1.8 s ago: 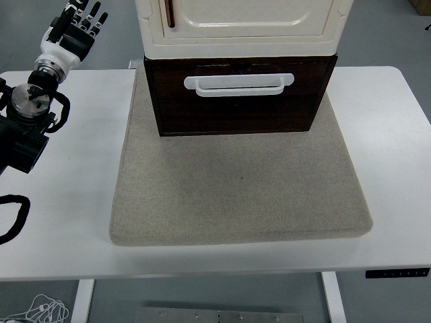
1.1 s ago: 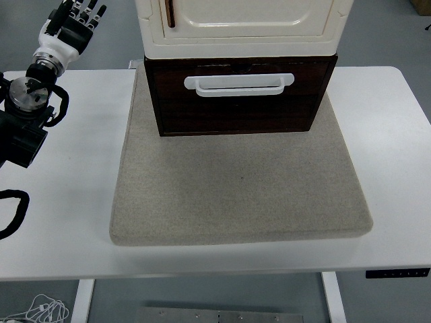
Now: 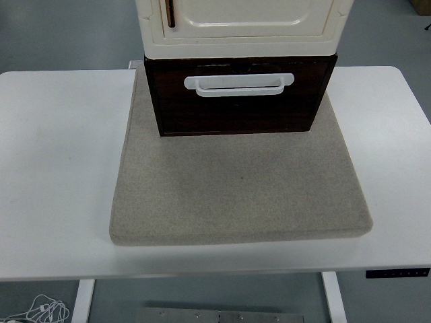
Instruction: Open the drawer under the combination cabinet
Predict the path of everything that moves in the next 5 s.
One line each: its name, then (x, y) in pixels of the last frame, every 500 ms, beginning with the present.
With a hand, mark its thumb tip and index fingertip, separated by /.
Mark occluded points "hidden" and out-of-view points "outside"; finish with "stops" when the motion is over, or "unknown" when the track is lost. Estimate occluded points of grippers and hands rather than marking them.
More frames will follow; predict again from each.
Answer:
black and white robot hand: outside outside outside (219, 108)/(270, 43) (205, 122)/(241, 72) (222, 129)/(247, 81) (230, 125)/(254, 79) (230, 126)/(254, 81) (229, 127)/(253, 82) (228, 129)/(253, 85) (227, 132)/(254, 89)

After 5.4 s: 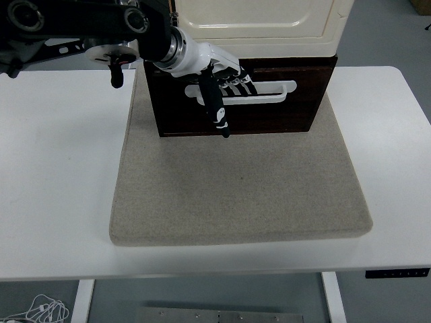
black and white robot hand: (226, 136)/(256, 94) (227, 140)/(259, 100) (227, 145)/(262, 106) (230, 149)/(267, 110) (230, 154)/(271, 116) (263, 132)/(317, 87) outside outside outside outside (71, 1)/(80, 0)

